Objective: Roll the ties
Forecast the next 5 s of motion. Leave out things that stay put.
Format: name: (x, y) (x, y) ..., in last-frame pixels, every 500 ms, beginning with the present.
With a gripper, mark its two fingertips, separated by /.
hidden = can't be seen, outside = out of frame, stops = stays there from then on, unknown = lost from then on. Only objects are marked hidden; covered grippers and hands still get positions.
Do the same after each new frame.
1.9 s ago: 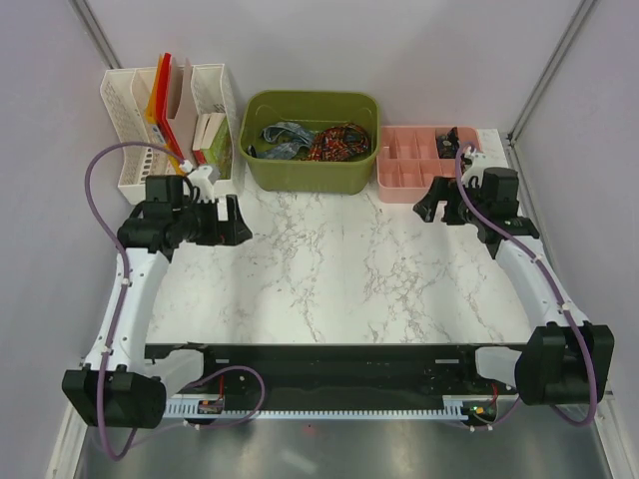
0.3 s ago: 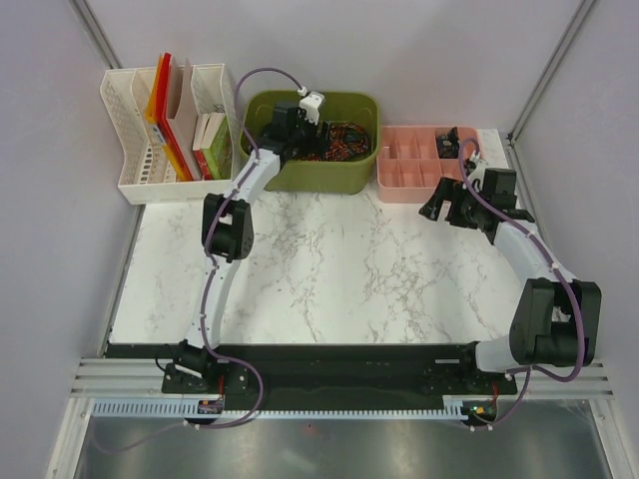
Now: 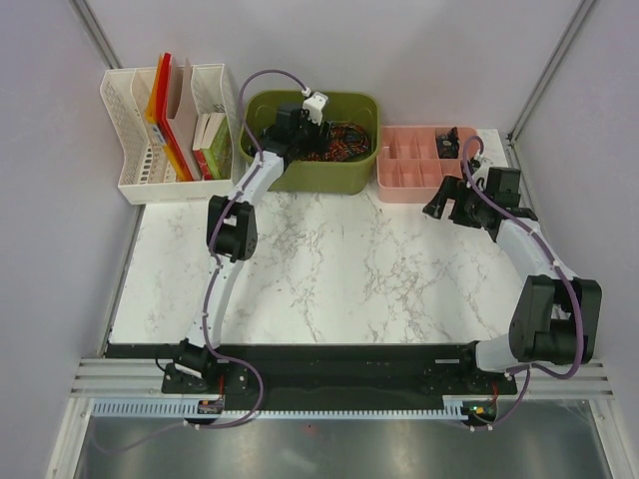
red patterned tie: (337, 144) (337, 144) (333, 141) (327, 110) (322, 88) (306, 81) (285, 104) (264, 134) (284, 119) (293, 129) (304, 152)
robot's left gripper: (316, 132)/(332, 140) (321, 142)/(323, 143) (319, 126)/(319, 126) (308, 46)/(308, 46) (305, 4)/(305, 4) outside outside outside outside outside outside
robot's right gripper: (425, 209)/(451, 216) (428, 207)/(453, 214) (428, 204)/(454, 211) (427, 201)/(452, 209) (426, 170)/(451, 171) (368, 145)/(393, 123) (279, 206)/(292, 167) (303, 233)/(312, 190) (280, 200)/(299, 167) (315, 214)/(336, 177) (289, 219)/(302, 204)

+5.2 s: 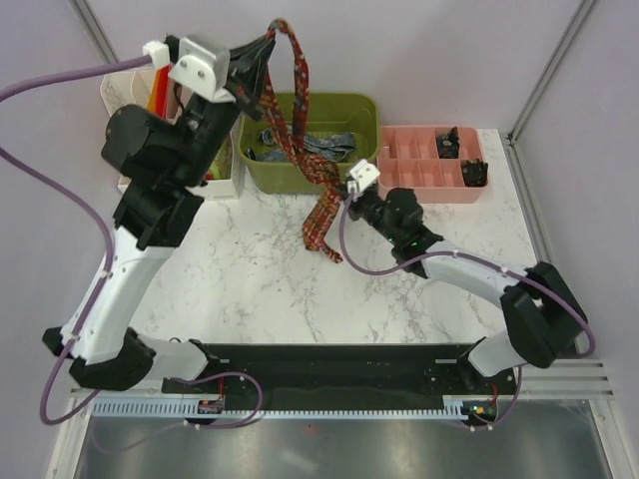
red patterned tie: (310, 162) (355, 207) (349, 287) (340, 299) (341, 298) (353, 293) (362, 294) (368, 302) (370, 295) (373, 272) (372, 268)
robot's left gripper: (270, 33)/(270, 33) (256, 152)/(256, 152) (253, 247)/(253, 247) (223, 237)/(236, 265) (268, 243)/(266, 269) (267, 260)/(263, 272) (253, 253)/(253, 253) (258, 254)/(255, 269) (272, 264)/(271, 267) (272, 238)/(272, 238) (256, 249)/(256, 249)
robot's right gripper: (335, 185)/(335, 185) (414, 190)/(414, 190) (383, 281)/(383, 281) (386, 308)/(379, 274) (385, 304)/(378, 277) (384, 284)/(382, 265) (402, 301)/(401, 286) (402, 306)/(402, 292) (401, 298)/(401, 296) (406, 265)/(406, 265) (410, 275)/(414, 262)

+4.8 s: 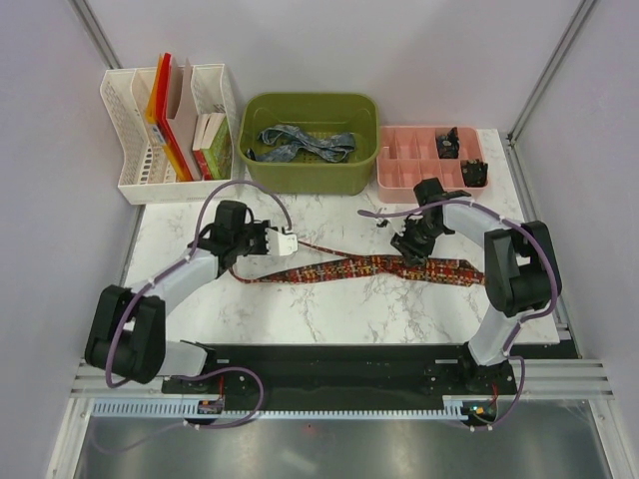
red patterned tie: (374, 264) (369, 271) (364, 274) (361, 276) (360, 276) (360, 273) (360, 271) (361, 271) (361, 268) stops
robot's left gripper: (267, 232)/(267, 232) (249, 262)/(249, 262) (233, 276)/(233, 278) (236, 257)/(243, 282) (246, 275)/(249, 292) (245, 267)/(246, 268) (243, 260)/(246, 272) (249, 264)/(251, 276) (241, 260)/(242, 265) (230, 256)/(231, 265) (217, 247)/(221, 263)
robot's right gripper: (408, 265)/(411, 256) (411, 275)/(414, 262) (413, 275)/(415, 264) (415, 278)/(416, 266) (415, 279)/(417, 267) (415, 271)/(416, 252) (463, 271)/(470, 262) (463, 274)/(466, 271) (467, 270)/(470, 268) (471, 265)/(473, 263) (473, 259)/(476, 256)

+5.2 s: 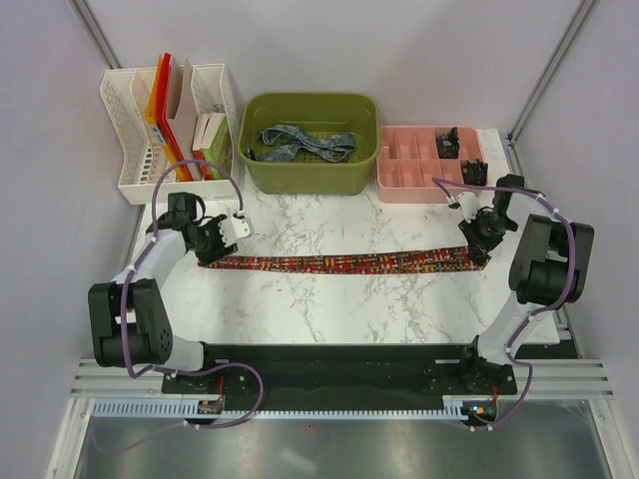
red patterned tie: (361, 263) (361, 263) (361, 263) (361, 263) (371, 262) (384, 260) (394, 259) stops
robot's left gripper: (217, 241)/(222, 257) (201, 239)/(216, 246) (186, 253)/(200, 253) (198, 262)/(206, 261) (201, 261)/(212, 259) (190, 246)/(214, 243) (184, 230)/(209, 224) (216, 260)/(232, 249) (233, 273)/(245, 265) (235, 267)/(242, 263) (235, 263)/(235, 263)
robot's right gripper: (472, 255)/(476, 252) (457, 243)/(464, 236) (374, 241)/(377, 237) (293, 230)/(304, 210) (311, 257)/(320, 236) (338, 261)/(340, 243) (363, 267)/(364, 248) (346, 263)/(349, 242) (334, 272)/(335, 258) (326, 271)/(326, 261) (321, 270)/(322, 261)

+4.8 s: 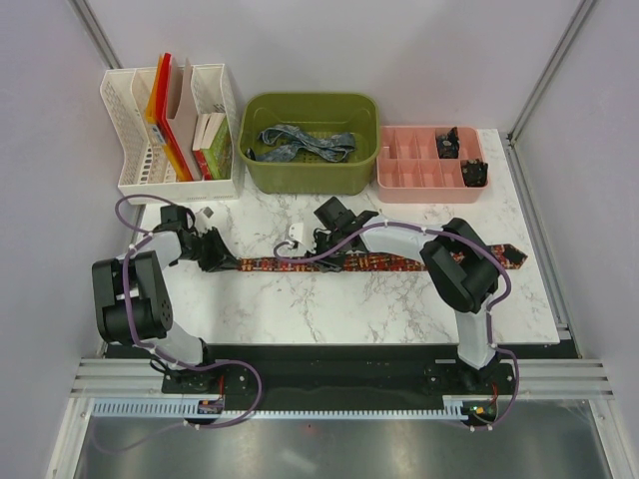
robot's left gripper: (237, 265)/(239, 264) (232, 261)/(235, 259) (227, 262)/(239, 256) (226, 262)/(237, 255) (227, 261)/(236, 256) (221, 263)/(232, 256) (221, 262)/(231, 256) (215, 262)/(226, 254) (215, 260)/(225, 253) (220, 261)/(227, 256) (226, 252)/(226, 252)
robot's right gripper: (322, 271)/(323, 261) (319, 268)/(319, 263) (317, 269)/(317, 257) (311, 268)/(311, 251) (309, 267)/(309, 259) (307, 270)/(307, 265) (308, 273)/(308, 254) (279, 279)/(278, 253) (275, 272)/(274, 263) stops

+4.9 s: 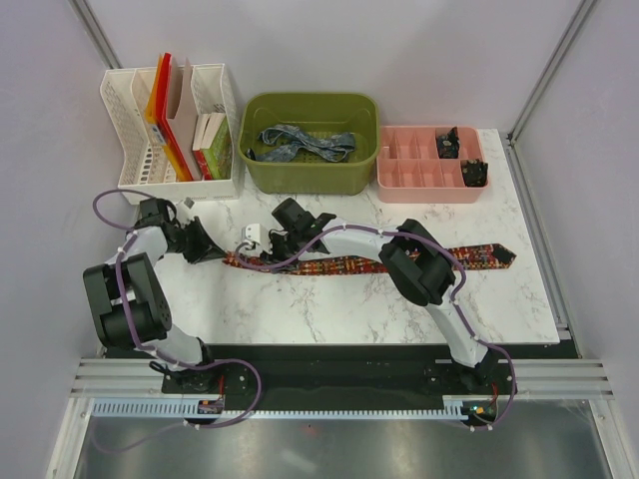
robot's left gripper: (224, 254)/(224, 254) (230, 250)/(230, 250) (251, 251)/(251, 251) (274, 259)/(274, 259) (283, 251)/(283, 251) (286, 250)/(288, 249) (253, 233)/(274, 233) (266, 234)/(273, 260) (281, 244)/(279, 272) (282, 255)/(280, 266) (278, 254)/(276, 272)
robot's right gripper: (272, 272)/(272, 265) (270, 265)/(275, 249) (294, 249)/(301, 249) (290, 245)/(296, 249) (291, 251)/(297, 254) (290, 258)/(293, 260) stops

